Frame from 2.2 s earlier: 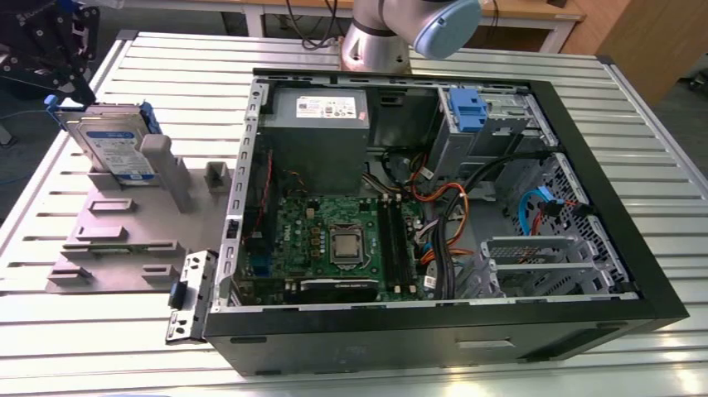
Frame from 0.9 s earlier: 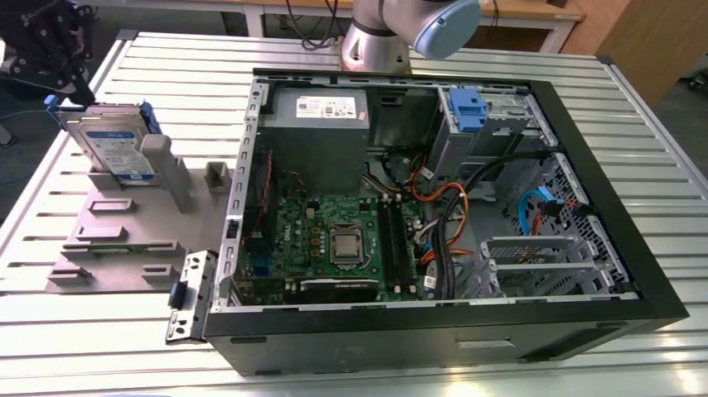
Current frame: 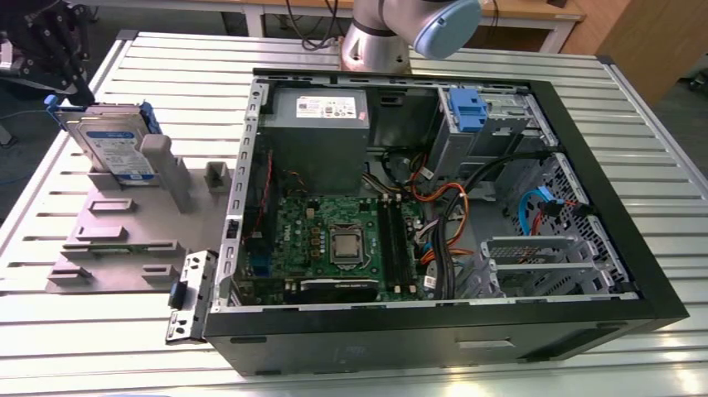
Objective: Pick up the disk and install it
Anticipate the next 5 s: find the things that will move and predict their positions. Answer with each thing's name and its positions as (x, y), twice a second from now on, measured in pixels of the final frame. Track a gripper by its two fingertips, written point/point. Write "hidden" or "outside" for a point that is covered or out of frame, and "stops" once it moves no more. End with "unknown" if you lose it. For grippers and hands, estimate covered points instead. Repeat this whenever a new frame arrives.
gripper: (87, 115)/(87, 115) (89, 115)/(89, 115) (94, 115)/(94, 116) (97, 116)/(97, 117) (100, 115)/(99, 115) (101, 116)/(101, 116) (101, 117)/(101, 117) (102, 117)/(101, 117) (102, 117)/(101, 117) (104, 113)/(99, 121) (107, 107)/(95, 126)

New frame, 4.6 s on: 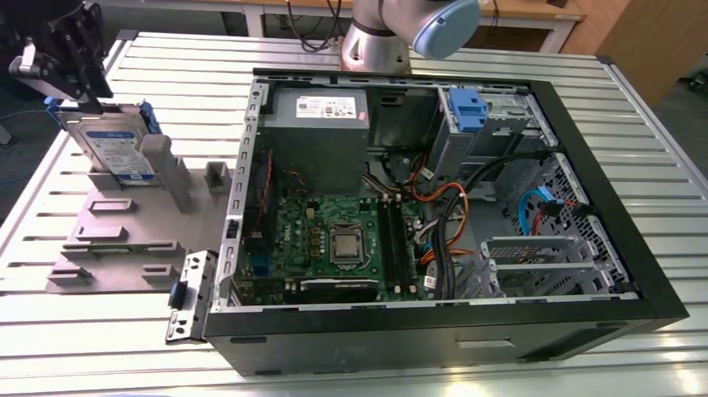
gripper: (105, 111)/(98, 123) (107, 106)/(95, 127) (108, 107)/(95, 127) (109, 109)/(97, 129) (110, 112)/(98, 132) (112, 116)/(100, 137) (114, 121)/(103, 141) stops

